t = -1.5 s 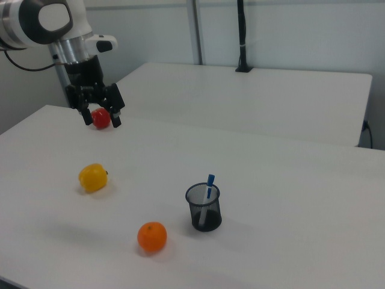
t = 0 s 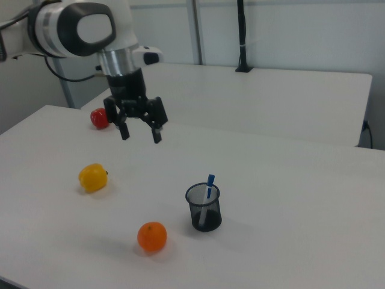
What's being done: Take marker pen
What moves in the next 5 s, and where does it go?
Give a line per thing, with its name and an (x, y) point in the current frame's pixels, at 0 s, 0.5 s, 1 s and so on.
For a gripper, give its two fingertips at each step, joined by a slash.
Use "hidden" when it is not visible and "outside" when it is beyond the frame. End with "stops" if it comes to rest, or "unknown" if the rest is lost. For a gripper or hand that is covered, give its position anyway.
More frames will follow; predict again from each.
blue and white marker pen: (206, 200) (206, 200) (206, 200) (206, 200) (207, 202) (209, 182) (211, 161) (177, 155) (149, 160) (127, 175) (115, 185)
gripper: (158, 141)/(129, 139) (196, 157)/(167, 153) (219, 173)/(191, 168) (220, 183)/(203, 180) (214, 182)/(209, 181) (214, 176)/(209, 174) (215, 139)/(210, 138) (194, 129)/(189, 128) (142, 137)/(137, 136) (120, 155)/(115, 154) (124, 168)/(120, 167)

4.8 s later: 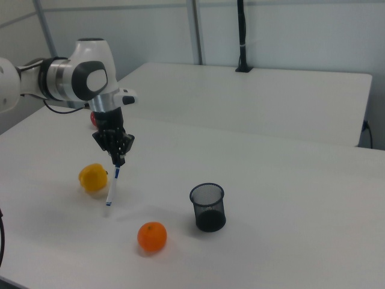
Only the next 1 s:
blue and white marker pen: (114, 183) (116, 188) (118, 194)
gripper: (122, 164)/(118, 163) (125, 168)/(120, 167) (132, 165)/(114, 161)

